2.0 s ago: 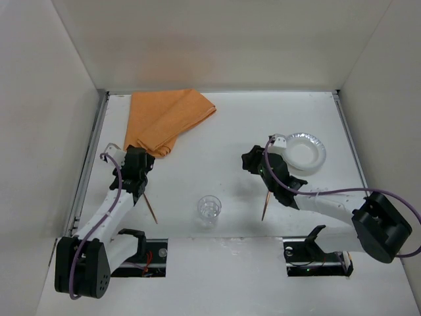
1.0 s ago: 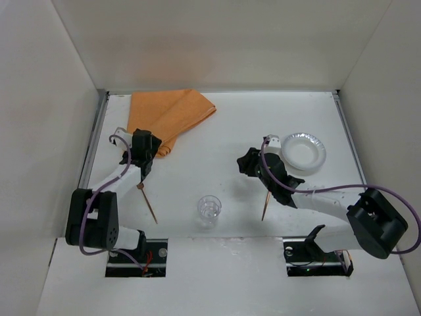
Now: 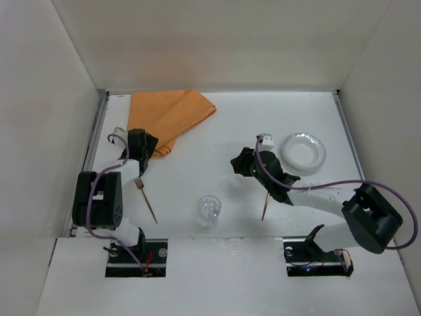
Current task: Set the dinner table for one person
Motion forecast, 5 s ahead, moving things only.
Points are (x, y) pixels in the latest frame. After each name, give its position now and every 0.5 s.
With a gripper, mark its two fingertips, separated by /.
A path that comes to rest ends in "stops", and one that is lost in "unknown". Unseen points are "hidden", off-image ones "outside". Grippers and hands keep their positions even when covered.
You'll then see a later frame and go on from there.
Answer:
robot's left gripper: (148, 150)/(154, 138) (146, 147)/(152, 135) (145, 150)/(151, 138) (148, 147)/(153, 138) (153, 142)/(154, 140) (158, 141)/(162, 135) (149, 154)/(156, 143) (145, 165)/(151, 154) stops
robot's right gripper: (232, 160)/(240, 161) (229, 162)/(238, 163) (229, 163)/(238, 163) (229, 163)/(238, 163) (229, 163)/(237, 163) (223, 162)/(237, 162) (195, 138)/(205, 146) (179, 125)/(187, 134) (176, 132)/(183, 141) (177, 131)/(179, 134) (187, 130)/(188, 131)

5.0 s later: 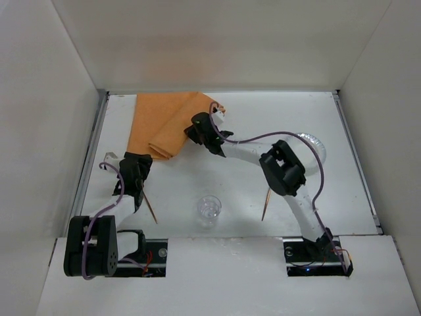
orange cloth placemat: (168, 122) (193, 137) (211, 143) (214, 144) (214, 144) (209, 151) (210, 156) (212, 159) (213, 159) stops
robot's left gripper: (143, 166)/(148, 155) (153, 162)/(159, 152) (158, 157)/(166, 148) (149, 167)/(159, 159) (155, 165)/(158, 162) (153, 175)/(155, 174) (156, 187)/(158, 185) (151, 188)/(159, 183) (144, 188)/(150, 183) (154, 187)/(157, 185) (145, 180)/(154, 173)
robot's right gripper: (187, 130)/(188, 131) (221, 142)/(222, 142) (251, 156)/(252, 157) (255, 144)/(267, 151) (255, 158)/(263, 162) (258, 166)/(260, 167) (263, 169)/(263, 169) (260, 170)/(269, 174) (262, 171)/(270, 174) (265, 164)/(276, 169) (268, 163)/(274, 165)

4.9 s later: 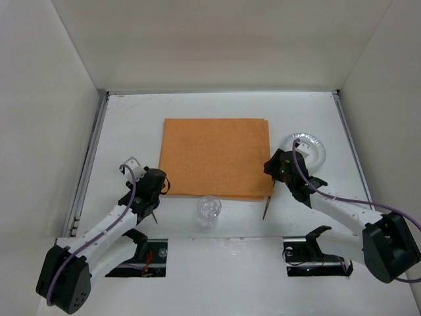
white plate: (304, 151) (304, 151) (304, 151) (304, 151) (305, 152) (294, 146) (225, 146) (212, 152) stops
robot's left gripper: (147, 186)/(155, 179) (155, 157)/(164, 151) (164, 161)/(173, 155) (166, 161)/(175, 155) (166, 161)/(175, 155) (165, 160)/(174, 154) (162, 160)/(171, 154) stops
robot's right gripper: (266, 164)/(276, 169) (286, 152)/(294, 158) (318, 165)/(326, 179) (313, 161)/(317, 172) (313, 162)/(313, 164) (312, 151)/(313, 152) (239, 147)/(240, 148) (225, 153)/(226, 153) (228, 150)/(236, 156) (266, 181)/(266, 181) (270, 203)/(275, 205)

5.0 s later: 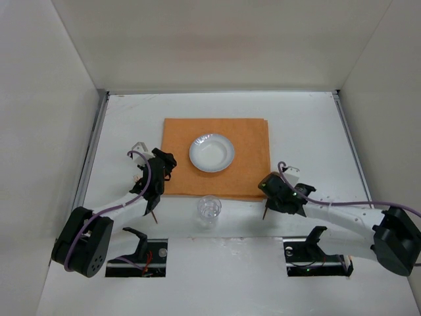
copper spoon: (271, 193) (271, 193) (271, 193) (275, 191) (260, 168) (247, 164) (246, 165) stops
clear drinking glass: (209, 208) (209, 208) (209, 208) (209, 208) (209, 208) (209, 208) (209, 208) (209, 208) (209, 208) (209, 208) (210, 196)
robot's right gripper: (270, 203)/(275, 204) (266, 199)/(272, 201) (269, 200)/(271, 201) (274, 198)/(274, 198) (267, 176)/(267, 176) (246, 169)/(246, 169) (247, 171)/(247, 171) (245, 168)/(253, 169) (230, 171)/(233, 170) (216, 198)/(224, 192) (216, 199)/(216, 199)

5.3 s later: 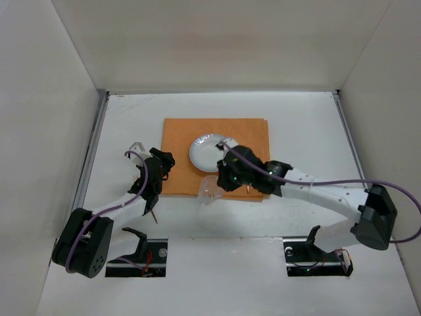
clear drinking glass: (210, 190) (237, 143) (249, 125) stops
copper fork: (146, 199) (146, 199) (146, 199) (146, 199) (146, 199) (146, 199) (146, 199) (146, 199) (147, 198) (159, 180) (173, 158)
robot's left gripper: (162, 160)/(169, 153) (163, 161)/(170, 154) (163, 161)/(171, 154) (163, 161)/(171, 154) (163, 158)/(169, 154) (145, 164)/(149, 161) (142, 197)/(148, 193) (142, 199)/(147, 196) (146, 198)/(149, 196) (145, 186)/(148, 184) (173, 153)/(176, 153)
robot's right gripper: (218, 182)/(219, 182) (253, 123)/(253, 123) (260, 124)/(260, 124) (257, 123)/(263, 124) (259, 117)/(270, 119) (250, 154)/(251, 154) (245, 157)/(248, 157) stops

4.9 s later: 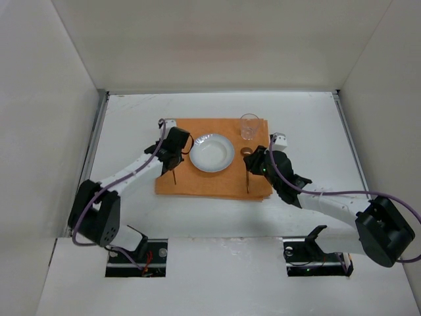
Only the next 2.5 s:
robot's left gripper: (170, 157)/(173, 157) (176, 156)/(179, 156) (176, 160)/(180, 161) (168, 155)/(178, 154) (143, 164)/(156, 157) (136, 168)/(148, 158)
robot's right gripper: (244, 157)/(248, 158) (245, 157)/(249, 158) (245, 158)/(249, 158) (243, 157)/(250, 158) (240, 156)/(252, 157) (258, 147)/(273, 149)

